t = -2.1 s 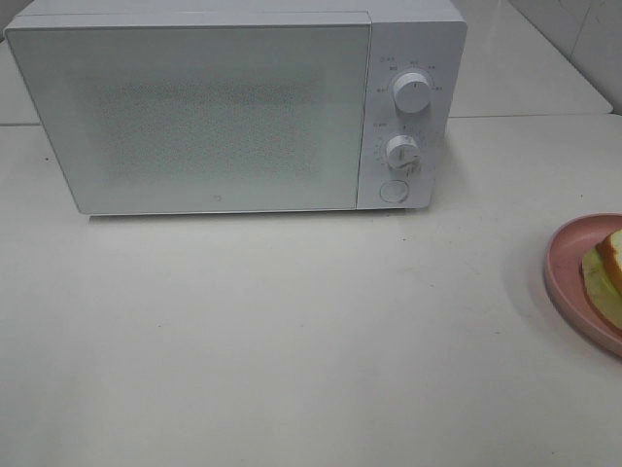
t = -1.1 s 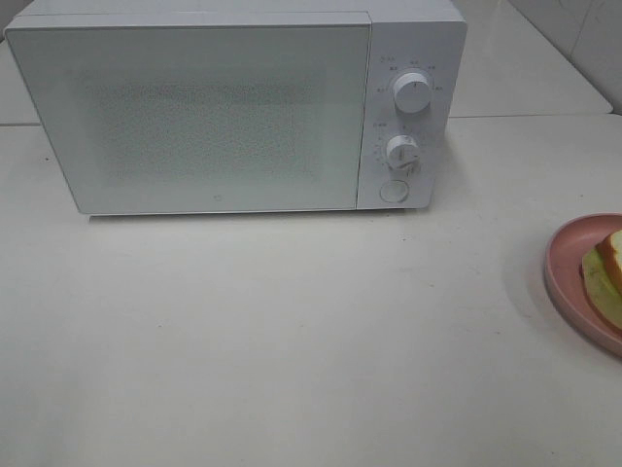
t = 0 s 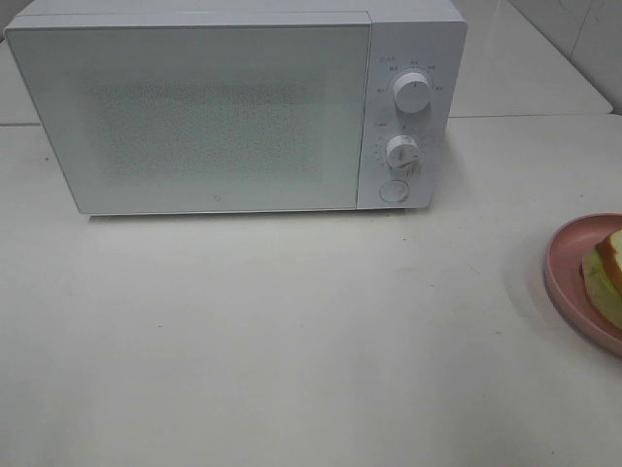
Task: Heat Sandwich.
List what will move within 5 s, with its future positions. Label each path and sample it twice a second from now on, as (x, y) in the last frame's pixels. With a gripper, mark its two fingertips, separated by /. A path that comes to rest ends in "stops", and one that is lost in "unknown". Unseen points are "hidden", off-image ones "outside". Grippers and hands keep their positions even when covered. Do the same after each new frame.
black robot gripper: outside (571, 161)/(575, 157) (552, 146)/(557, 142) (520, 143)/(525, 139) (484, 155)/(489, 150) (442, 180)/(448, 175) (411, 192)/(417, 188) (409, 190)/(414, 189) (414, 187)/(418, 191) (428, 216)/(429, 223) (424, 226)/(425, 233)

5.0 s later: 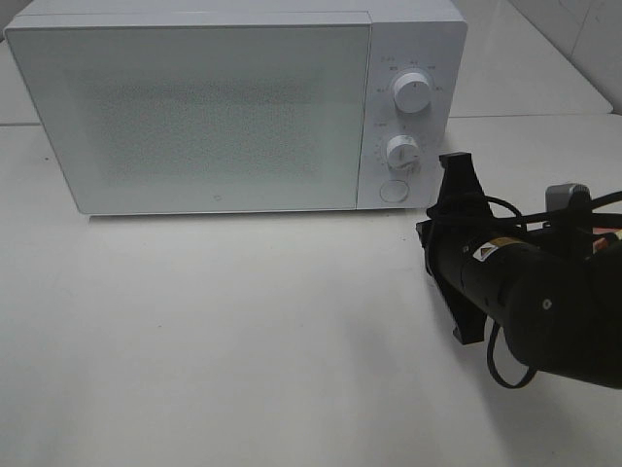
white microwave door: (201, 117) (201, 117) (201, 117) (201, 117) (201, 118) (200, 119) (157, 184) (87, 230) (83, 232) (79, 234) (78, 235)
black robot gripper: (424, 226)/(425, 233) (398, 208)/(398, 215) (392, 195)/(393, 200) (392, 188)/(393, 194) (391, 187)/(392, 193) (391, 187)/(392, 193) (389, 188)/(390, 194) (389, 188)/(390, 194) (392, 198)/(393, 204) (395, 209)/(396, 215) (384, 235)/(386, 240)

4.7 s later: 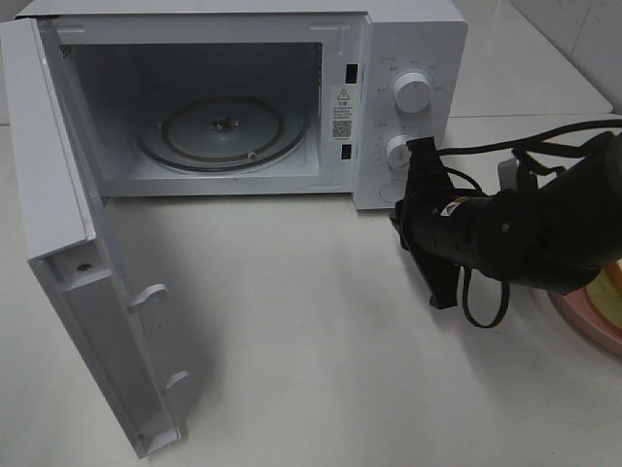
black robot gripper: (397, 213)/(398, 219) (375, 249)/(378, 254) (375, 304)/(381, 306) (423, 300)/(431, 302) (479, 299)/(524, 291) (521, 301)/(597, 284) (509, 320)/(593, 295) (501, 329)/(586, 300) (526, 321)/(577, 299) (551, 314)/(572, 300) (562, 312)/(571, 303)

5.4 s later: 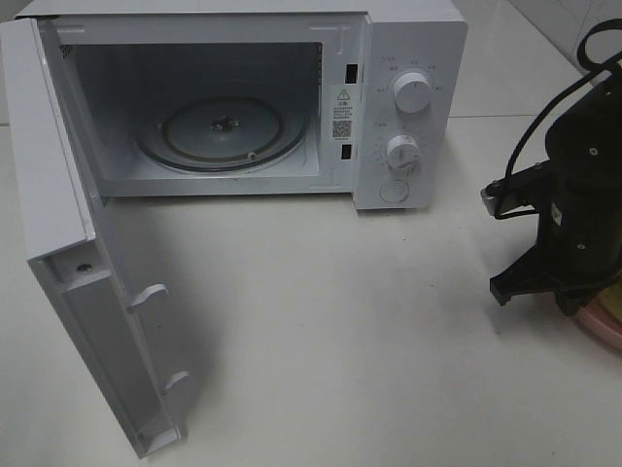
pink plate with sandwich: (620, 283) (620, 271) (620, 261) (620, 275) (620, 296) (612, 314) (563, 325) (514, 325) (459, 313) (405, 303) (363, 293)
black robot gripper: (569, 313)/(576, 305) (575, 310)/(583, 300) (579, 305)/(587, 296) (578, 326)/(585, 316) (574, 351)/(582, 340) (564, 376)/(570, 364) (536, 395)/(540, 382) (511, 396)/(514, 382) (477, 383)/(479, 368) (439, 369)/(441, 354) (409, 355)/(412, 340)

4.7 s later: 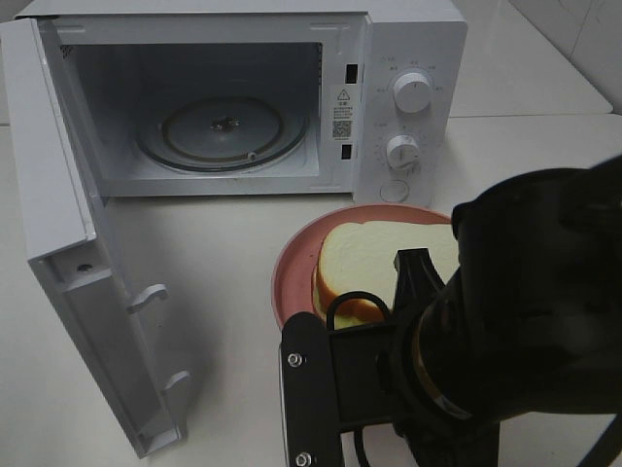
pink plate with sandwich: (383, 296) (350, 291) (324, 279) (322, 260) (315, 243) (303, 227) (291, 210) (267, 196) (242, 182) (216, 168) (202, 160)
black robot gripper: (423, 361)/(426, 346) (399, 350)/(402, 336) (380, 331)/(384, 317) (382, 307)/(386, 294) (376, 286)/(380, 274) (364, 268)/(369, 256) (353, 249)/(358, 237) (326, 232)/(331, 221) (296, 216)/(301, 206) (266, 201)/(269, 191) (245, 193)/(249, 183)

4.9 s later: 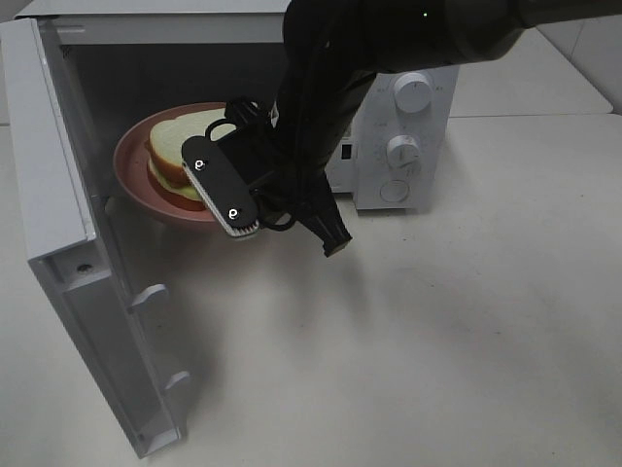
pink plate with sandwich: (202, 163) (199, 147) (203, 134) (210, 128) (219, 131) stops
black robot gripper: (247, 197)/(251, 187) (237, 179)/(241, 169) (234, 166)/(237, 157) (235, 160)/(238, 151) (241, 163)/(244, 155) (240, 181)/(240, 136) (252, 185)/(252, 131) (268, 197)/(269, 134) (295, 219)/(296, 148) (343, 241)/(352, 165) (417, 269)/(443, 189)

